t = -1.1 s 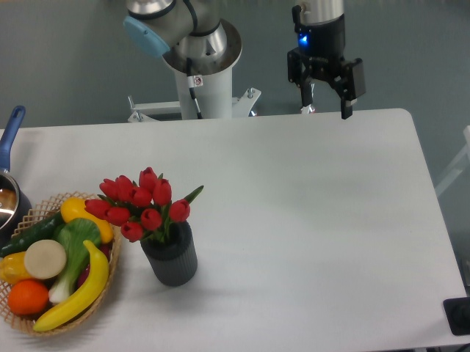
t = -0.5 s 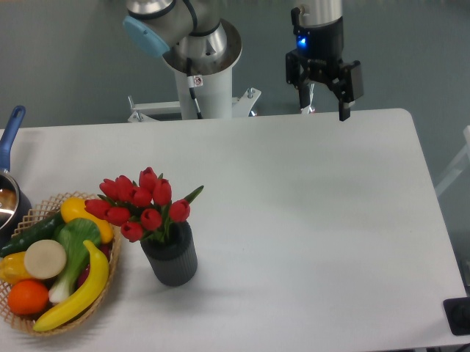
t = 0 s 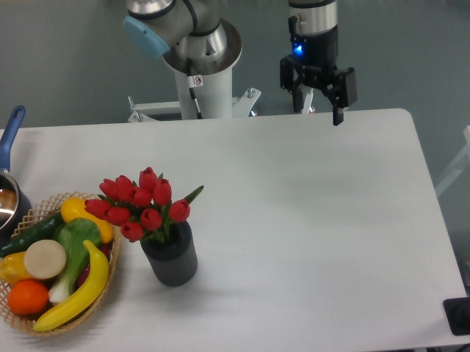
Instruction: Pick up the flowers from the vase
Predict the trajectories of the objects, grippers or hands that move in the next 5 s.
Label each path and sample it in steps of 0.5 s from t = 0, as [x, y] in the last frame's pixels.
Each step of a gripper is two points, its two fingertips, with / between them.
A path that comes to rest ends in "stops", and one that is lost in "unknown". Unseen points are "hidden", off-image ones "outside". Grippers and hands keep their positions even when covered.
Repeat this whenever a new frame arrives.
gripper: [335, 123]/[298, 111] [325, 135]/[289, 121] [288, 162]/[251, 145] [254, 177]/[220, 156] [225, 188]/[193, 162] [203, 200]/[175, 172] [191, 210]/[163, 179] [186, 223]/[156, 190] [178, 229]/[150, 195] [171, 232]/[144, 197] [168, 235]/[141, 200]

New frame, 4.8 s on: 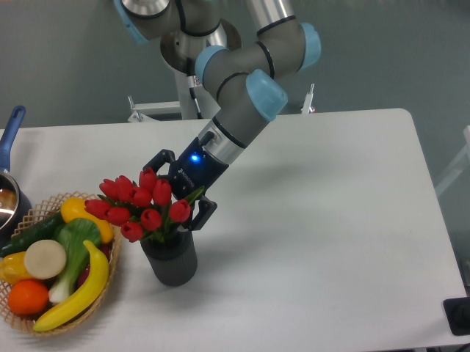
red tulip bouquet: [145, 209] [144, 211] [137, 211] [134, 211] [139, 208] [144, 202] [140, 191] [134, 179] [130, 171] [129, 167] [134, 159]
gripper: [167, 234]/[141, 200] [166, 237]/[140, 202] [155, 236]/[139, 213] [153, 233]/[140, 216] [158, 231]/[145, 214] [164, 229]/[148, 211] [161, 217]/[143, 200] [154, 204]/[135, 187] [153, 198]/[134, 181] [152, 196]/[133, 180] [157, 189]/[137, 173]

